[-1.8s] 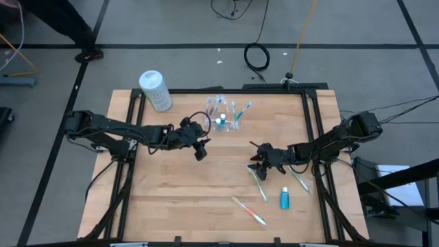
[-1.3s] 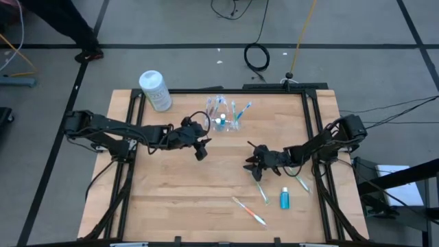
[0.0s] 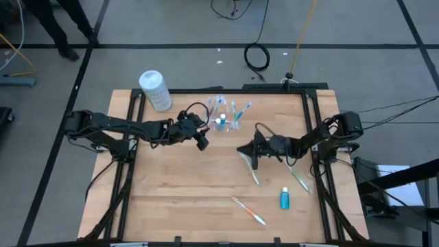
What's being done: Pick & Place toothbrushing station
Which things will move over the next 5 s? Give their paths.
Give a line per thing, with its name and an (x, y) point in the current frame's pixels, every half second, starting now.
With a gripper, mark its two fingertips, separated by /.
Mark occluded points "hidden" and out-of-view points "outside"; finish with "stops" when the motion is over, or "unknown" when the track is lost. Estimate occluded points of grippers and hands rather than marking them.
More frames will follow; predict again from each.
light green and white toothbrush: (250, 168) (234, 141) (224, 118) (232, 113) (233, 115) stops
robot's left gripper: (205, 123)/(210, 128) (204, 129)/(208, 135) (175, 117)/(180, 122) (174, 119)/(180, 124) (175, 119)/(181, 124) (175, 119)/(181, 124) (175, 119)/(181, 124) (177, 120)/(183, 125) (182, 122)/(188, 127) (182, 122)/(188, 127) (198, 138)/(202, 144)
robot's right gripper: (237, 150)/(237, 150) (226, 129)/(226, 129) (223, 96)/(223, 96) (229, 96)/(229, 96) (234, 94)/(234, 94) (231, 105)/(231, 105) (229, 110)/(230, 107) (227, 117)/(230, 111) (233, 113)/(239, 105) (246, 127)/(251, 120) (262, 138)/(267, 131)

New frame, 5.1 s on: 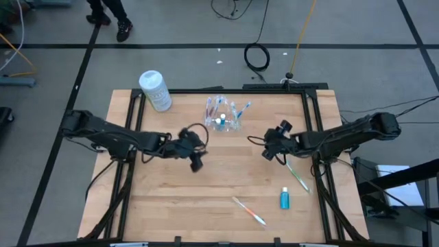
orange and white toothbrush: (250, 211) (250, 211) (250, 211) (250, 211) (250, 211) (250, 211) (250, 211) (251, 209) (249, 199) (237, 173) (217, 134)
robot's left gripper: (204, 144)/(207, 151) (228, 164)/(228, 172) (238, 179)/(236, 187) (242, 198)/(238, 205) (238, 196)/(235, 204) (237, 196)/(234, 204) (237, 196)/(234, 203) (236, 196)/(234, 201) (235, 195)/(234, 197) (221, 163)/(221, 166) (201, 129)/(200, 131)

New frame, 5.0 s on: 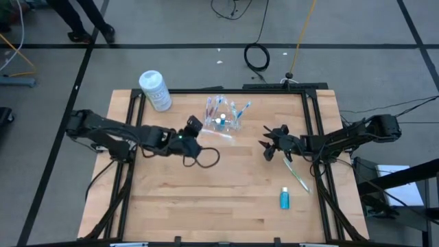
orange and white toothbrush: (217, 134) (214, 127) (212, 120) (212, 117) stops
robot's left gripper: (201, 129)/(200, 131) (190, 103)/(188, 104) (196, 106)/(193, 106) (204, 103)/(202, 103) (211, 105)/(206, 107) (211, 102)/(206, 106) (204, 99)/(205, 107) (189, 110)/(190, 117) (192, 117)/(193, 123) (195, 128)/(196, 134) (197, 130)/(198, 136)
robot's right gripper: (258, 141)/(263, 135) (267, 144)/(271, 140) (259, 143)/(262, 137) (251, 143)/(254, 133) (251, 144)/(254, 133) (250, 143)/(253, 133) (248, 147)/(251, 136) (261, 156)/(264, 145) (283, 163)/(289, 154) (289, 162)/(296, 154) (284, 166)/(290, 159)

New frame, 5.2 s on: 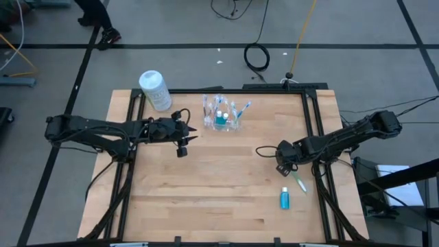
green and white toothbrush: (296, 176) (294, 175) (288, 173) (264, 163) (249, 132) (245, 127) (241, 122) (238, 117) stops
robot's right gripper: (285, 165)/(290, 159) (285, 163)/(288, 160) (276, 162)/(276, 161) (255, 152)/(255, 151) (249, 123)/(249, 122) (247, 107)/(248, 106) (244, 102)/(245, 101) (241, 107)/(241, 106) (239, 113)/(239, 112) (238, 116)/(241, 111) (239, 128)/(242, 120)

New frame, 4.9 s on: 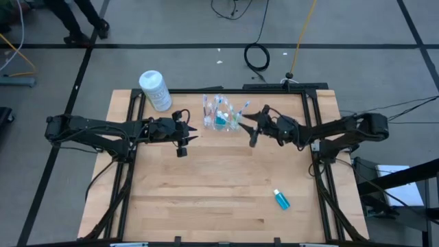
small blue mouthwash bottle: (281, 200) (281, 200) (281, 200) (281, 200) (281, 200) (282, 199) (275, 193) (249, 173) (221, 144) (219, 121) (221, 119)
robot's right gripper: (239, 122)/(242, 115) (242, 154)/(243, 146) (241, 174)/(241, 165) (270, 194)/(275, 188) (276, 193)/(281, 188) (275, 197)/(280, 192) (274, 195)/(277, 192) (241, 172)/(241, 168) (216, 143)/(216, 139) (216, 118)/(218, 115) (220, 115)/(223, 112)

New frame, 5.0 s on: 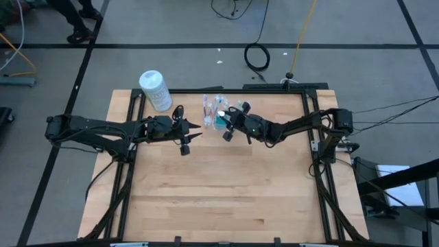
robot's left gripper: (201, 127)/(202, 133) (201, 127)/(202, 133) (201, 127)/(202, 133) (201, 127)/(202, 133) (201, 127)/(202, 133) (199, 125)/(201, 132) (177, 118)/(178, 124) (163, 124)/(164, 130) (163, 129)/(164, 136) (168, 131)/(169, 138) (171, 134)/(172, 140)
robot's right gripper: (220, 115)/(223, 112) (221, 115)/(223, 112) (220, 116)/(222, 113) (221, 118)/(224, 113) (219, 120)/(223, 114) (229, 129)/(232, 122) (255, 140)/(255, 137) (274, 143)/(274, 143) (283, 152)/(283, 152) (278, 154)/(278, 154) (278, 154)/(278, 154)

